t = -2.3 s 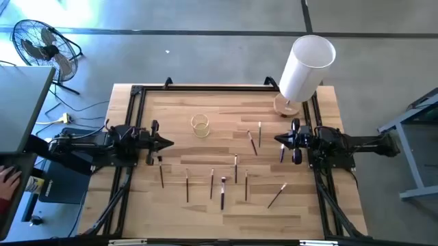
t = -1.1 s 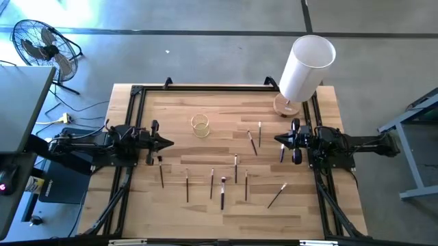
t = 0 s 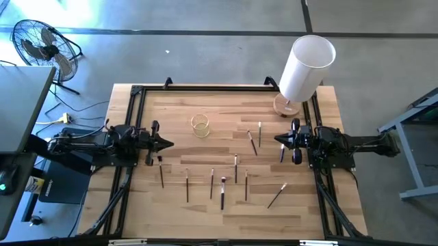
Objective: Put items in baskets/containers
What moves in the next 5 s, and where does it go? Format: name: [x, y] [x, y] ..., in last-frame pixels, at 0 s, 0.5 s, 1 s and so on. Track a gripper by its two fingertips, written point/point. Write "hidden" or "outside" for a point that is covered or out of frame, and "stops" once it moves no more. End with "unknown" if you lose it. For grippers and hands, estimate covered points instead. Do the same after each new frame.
dark-tipped makeup brush: [161, 172] [161, 172] [161, 172] [161, 172] [161, 172] [163, 170] [175, 163] hidden [202, 115] [202, 121] [201, 122]
robot's left gripper: [174, 145]/[174, 145] [183, 126]/[183, 126] [165, 136]/[165, 136] [155, 152]/[160, 153] [157, 159]/[162, 159] [160, 158]/[161, 158] [185, 139]/[185, 139] [206, 103]/[207, 104] [204, 103]/[204, 104] [203, 103]/[207, 108] [197, 116]/[203, 121]

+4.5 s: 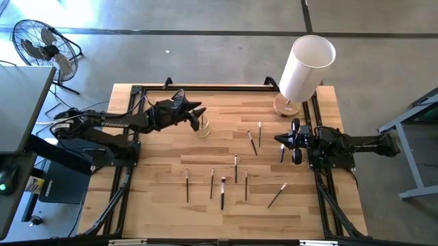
thin black makeup brush: [187, 185] [187, 185] [187, 185] [187, 185] [187, 185] [187, 185] [198, 178] hidden [198, 111] [201, 113] [201, 117]
robot's left gripper: [203, 103]/[207, 108] [197, 116]/[203, 121] [185, 159]/[191, 161] [187, 164]/[193, 166] [186, 169]/[191, 170] [187, 167]/[189, 167] [200, 158]/[200, 158] [211, 127]/[211, 127] [203, 91]/[203, 91] [205, 97]/[205, 97] [207, 101]/[208, 103]

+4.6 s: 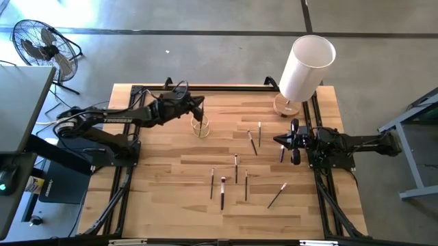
thick makeup brush with silver band: [283, 150] [283, 150] [283, 150] [283, 150] [283, 150] [283, 150] [282, 149] [267, 137] [231, 119] [197, 116] [197, 125]
robot's left gripper: [205, 96]/[205, 97] [208, 103]/[210, 105] [212, 113]/[214, 115] [199, 157]/[199, 157] [180, 156]/[180, 156] [168, 145]/[168, 145] [167, 143]/[167, 143] [168, 140]/[168, 140] [168, 138]/[168, 138] [168, 140]/[168, 140] [168, 142]/[168, 142]
robot's right gripper: [274, 139]/[274, 139] [274, 139]/[274, 139] [274, 139]/[274, 139] [275, 136]/[275, 136] [281, 116]/[281, 116] [285, 134]/[289, 134] [284, 138]/[288, 139] [262, 130]/[262, 130] [227, 100]/[227, 100] [192, 106]/[192, 106] [196, 113]/[197, 109]

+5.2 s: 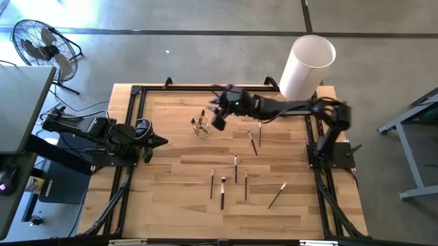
slim gray makeup brush: [259, 134] [259, 134] [259, 134] [260, 134] [260, 134] [260, 136] [245, 129] [212, 116] [198, 120] [200, 124] [200, 125]
robot's right gripper: [208, 107]/[210, 103] [255, 109]/[258, 108] [260, 123]/[263, 123] [259, 121]/[262, 121] [259, 121]/[262, 121] [259, 124]/[259, 124] [247, 119]/[247, 119] [208, 103]/[208, 103] [192, 111]/[192, 110] [210, 110]/[212, 106] [246, 120]/[250, 117]

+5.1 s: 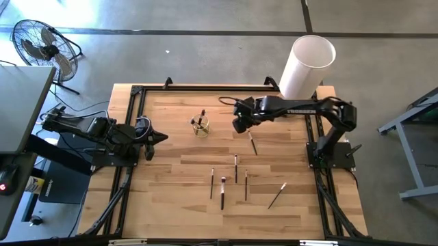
black makeup brush with silver band: [252, 143] [252, 143] [252, 143] [241, 133] [200, 109] [201, 117] [201, 122] stops
thin black makeup brush: [211, 184] [211, 184] [211, 184] [211, 184] [211, 184] [211, 184] [211, 184] [211, 184] [211, 184] [212, 182] [213, 173]
robot's left gripper: [168, 137]/[168, 137] [168, 137]/[168, 137] [168, 137]/[168, 137] [168, 137]/[168, 137] [168, 137]/[168, 137] [169, 135]/[169, 137] [191, 141]/[193, 145] [210, 156]/[214, 158] [213, 169]/[217, 171] [213, 167]/[217, 169] [214, 168]/[214, 168]
robot's right gripper: [247, 122]/[251, 120] [247, 132]/[251, 130] [248, 133]/[249, 132] [234, 121]/[234, 121] [198, 99]/[198, 99] [197, 114]/[199, 112] [237, 127]/[239, 124] [271, 150]/[273, 148] [274, 157]/[275, 154] stops

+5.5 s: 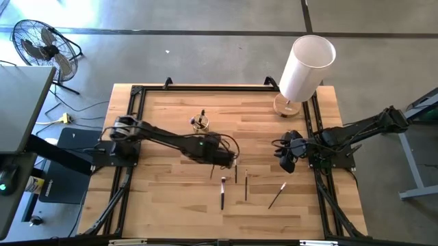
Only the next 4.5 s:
thin black makeup brush: [214, 165] [208, 128] [204, 118] [201, 108] [197, 98] stops
black makeup brush with silver band: [235, 169] [235, 169] [235, 169] [235, 169] [235, 169] [235, 169] [239, 169] hidden [198, 115] [199, 123]
robot's left gripper: [218, 150]/[218, 150] [204, 112]/[204, 112] [198, 105]/[198, 105] [179, 121]/[179, 121] [176, 137]/[176, 137] [176, 139]/[176, 139] [176, 139]/[176, 139] [178, 138]/[178, 138] stops
robot's right gripper: [274, 156]/[275, 153] [271, 153]/[272, 150] [264, 149]/[265, 146] [241, 147]/[243, 144] [234, 155]/[238, 154] [235, 157]/[238, 156] [235, 156]/[235, 156] [208, 118]/[208, 117] [190, 106]/[190, 106] [194, 114]/[195, 111]

